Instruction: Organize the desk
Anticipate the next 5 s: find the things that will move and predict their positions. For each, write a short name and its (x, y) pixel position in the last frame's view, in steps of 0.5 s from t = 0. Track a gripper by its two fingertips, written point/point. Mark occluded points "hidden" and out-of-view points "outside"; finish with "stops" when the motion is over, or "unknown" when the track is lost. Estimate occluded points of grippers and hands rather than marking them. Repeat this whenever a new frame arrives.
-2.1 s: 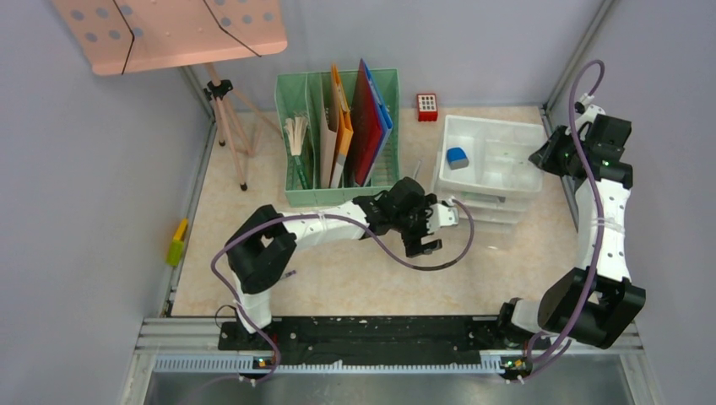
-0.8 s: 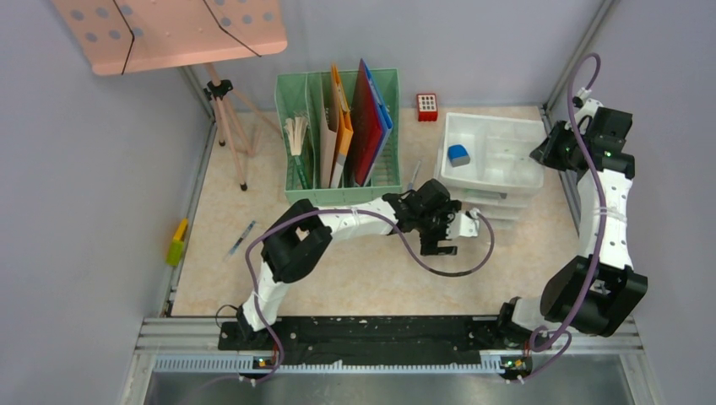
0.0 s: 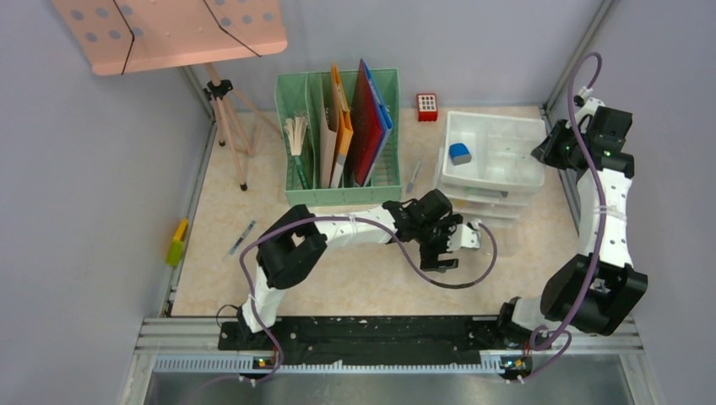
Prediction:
clear plastic drawer: (478, 210) (478, 226) stops
blue pen: (242, 237) (242, 237) (242, 237) hidden (242, 237) (242, 237) (242, 237) (243, 238) (266, 233) (328, 214) hidden
robot's left gripper: (448, 243)/(445, 272) (448, 239)/(448, 270) (444, 215)/(447, 250) (380, 201)/(390, 236) (271, 215)/(292, 240) (214, 229)/(242, 240) (226, 237)/(246, 245) (237, 244)/(242, 246) (252, 244)/(252, 244) (333, 212)/(333, 212) (425, 207)/(425, 207)
robot's right gripper: (535, 153)/(538, 154) (537, 149)/(540, 150) (541, 145)/(544, 145) (530, 130)/(557, 133) (490, 115)/(515, 109) (485, 122)/(508, 116) (486, 124)/(509, 119) (487, 124)/(509, 119) (487, 129)/(509, 124) (504, 129)/(527, 127) (513, 128)/(536, 128)

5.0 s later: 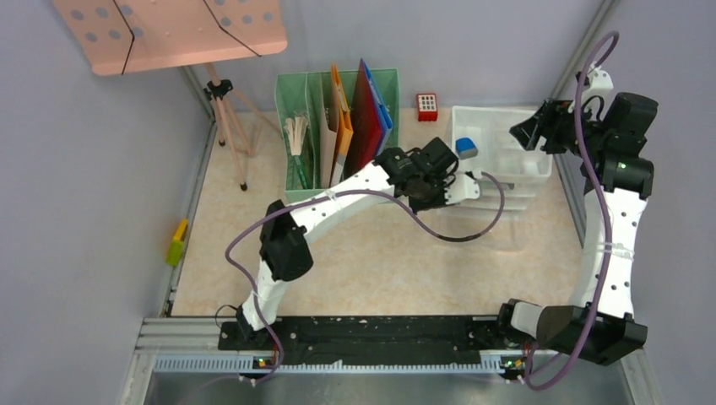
black and purple pen: hidden (275, 280) (275, 280) (275, 280) (275, 280) (275, 280) (275, 280) (275, 280) (275, 280) (275, 280) (314, 250)
robot's left gripper: (426, 207)/(426, 208) (457, 221)/(457, 221) (473, 218)/(473, 218) (468, 222)/(468, 226) (470, 211)/(470, 229) (442, 180)/(445, 212) (324, 219)/(332, 248) (284, 250)/(294, 275) (273, 275)/(278, 291) (274, 281)/(275, 283) (312, 253)/(312, 253)
robot's right gripper: (513, 128)/(536, 128) (512, 138)/(534, 138) (515, 140)/(537, 140) (515, 143)/(536, 143) (516, 143)/(537, 144) (517, 139)/(538, 141) (506, 143)/(526, 142) (503, 150)/(523, 147) stops

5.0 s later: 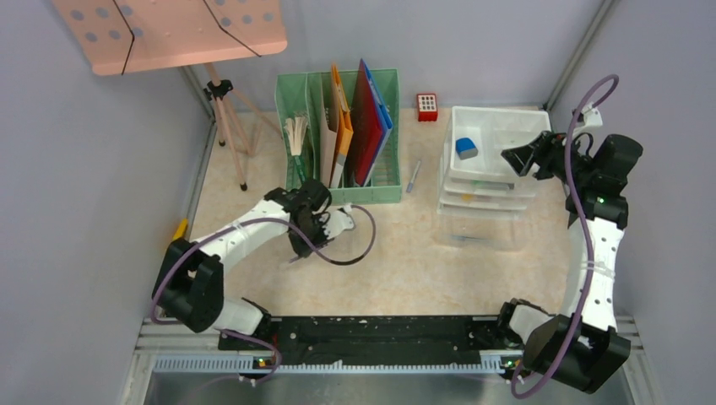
black and purple pen: (309, 252) (382, 224) hidden hidden hidden hidden hidden (478, 235) (476, 233) stops
robot's left gripper: (307, 256)/(307, 256) (381, 226)/(381, 227) (449, 213)/(449, 213) (476, 220)/(476, 220) (478, 220)/(477, 226) (479, 210)/(476, 232) (446, 183)/(453, 218) (418, 167)/(434, 191) (414, 165)/(430, 182) (417, 161)/(433, 174) (417, 163)/(433, 175)
robot's right gripper: (505, 151)/(524, 149) (513, 142)/(535, 141) (543, 135)/(562, 141) (545, 137)/(563, 142) (542, 141)/(560, 146) (542, 142)/(559, 147) (545, 139)/(565, 141) (545, 138)/(566, 140) (544, 140)/(564, 143) (543, 142)/(563, 145) (542, 144)/(561, 147)

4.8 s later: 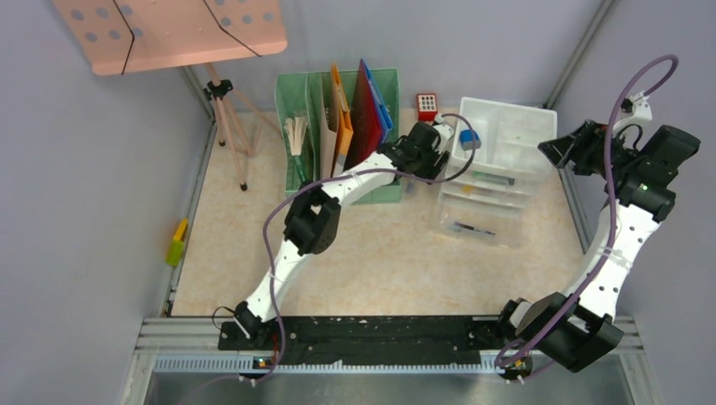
light grey pen: (414, 176) (414, 176) (414, 176) (413, 177) (413, 179) (411, 177) (411, 178) (421, 211) hidden hidden hidden
robot's left gripper: (418, 164)/(435, 176) (413, 163)/(429, 173) (412, 170)/(425, 179) (412, 175)/(422, 182) (413, 181)/(417, 183) (410, 181)/(411, 183) (408, 179)/(409, 181) (423, 219)/(424, 221) (458, 218)/(457, 220) (471, 212)/(470, 214) (473, 212)/(472, 217)
robot's right gripper: (542, 144)/(562, 147) (542, 144)/(561, 147) (540, 147)/(559, 150) (539, 148)/(558, 151) (538, 149)/(556, 152) (537, 150)/(555, 153) (535, 152)/(553, 155) (535, 152)/(553, 155) (534, 154)/(552, 156) (531, 161)/(548, 164) (530, 163)/(547, 165)

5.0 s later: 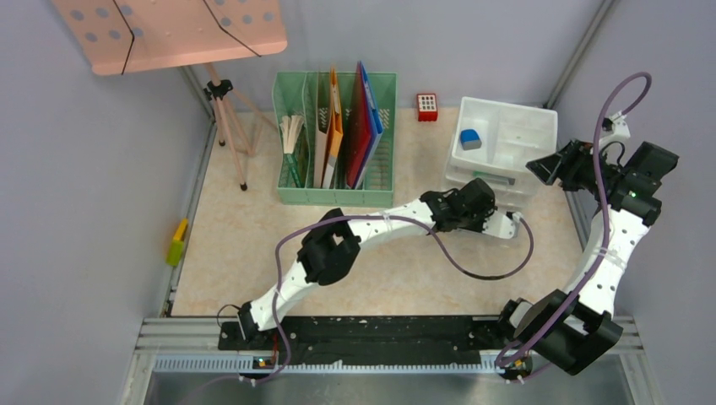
white plastic drawer unit: (498, 158) (498, 158) (498, 158) (498, 158) (498, 158) (498, 158) (498, 158) (497, 155) (494, 145) stops
clear plastic drawer: (481, 217) (481, 217) (481, 217) (481, 217) (481, 217) (481, 217) (481, 217) (482, 211) (484, 198) (484, 194) (483, 185)
blue pen: hidden (470, 230) (470, 230) (470, 230) (470, 230) (470, 230) (470, 230) (472, 227) (477, 215) (478, 211) hidden
black and purple pen: hidden (474, 229) (474, 229) (474, 229) (474, 229) (474, 229) (474, 229) (477, 225) (482, 212) hidden hidden
light grey pen: hidden hidden hidden (472, 223) (472, 223) (472, 223) (472, 223) (474, 219) (476, 209) (477, 205) hidden
robot's left gripper: (473, 212)/(472, 217) (471, 207)/(469, 221) (441, 176)/(447, 204) (375, 177)/(389, 207) (365, 183)/(380, 212) (359, 182)/(375, 210) (338, 170)/(359, 199) (325, 163)/(349, 191) (317, 159)/(342, 187) (312, 157)/(338, 184) (303, 154)/(331, 180)
robot's right gripper: (530, 163)/(547, 166) (531, 161)/(550, 163) (526, 178)/(549, 171) (497, 238)/(513, 223) (476, 270)/(485, 252) (479, 270)/(488, 252) (489, 274)/(499, 255) (495, 268)/(505, 250) (495, 239)/(507, 225) (478, 243)/(489, 228) (463, 231)/(474, 218)

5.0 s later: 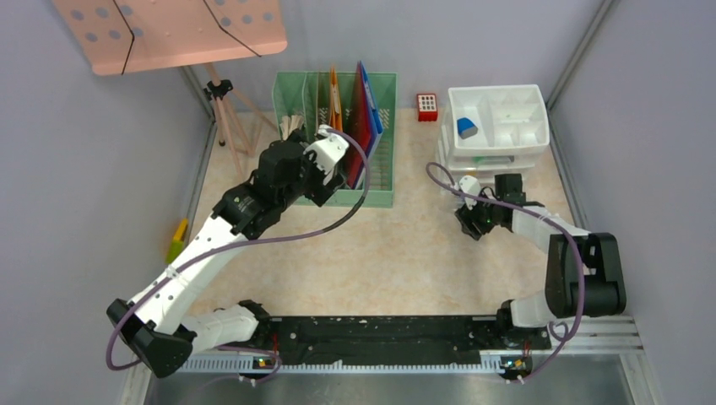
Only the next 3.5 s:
clear plastic drawer: (483, 185) (483, 175) (482, 165) stops
robot's left gripper: (302, 153)/(331, 180) (297, 151)/(326, 177) (295, 150)/(325, 175) (293, 151)/(322, 176) (280, 158)/(313, 178) (249, 171)/(286, 181) (228, 199)/(267, 200) (218, 207)/(256, 203)
robot's right gripper: (463, 230)/(474, 217) (467, 213)/(480, 201) (465, 205)/(478, 191) (467, 206)/(479, 191) (471, 200)/(494, 180) (470, 185)/(502, 173) (481, 189)/(518, 180) (482, 212)/(519, 203)

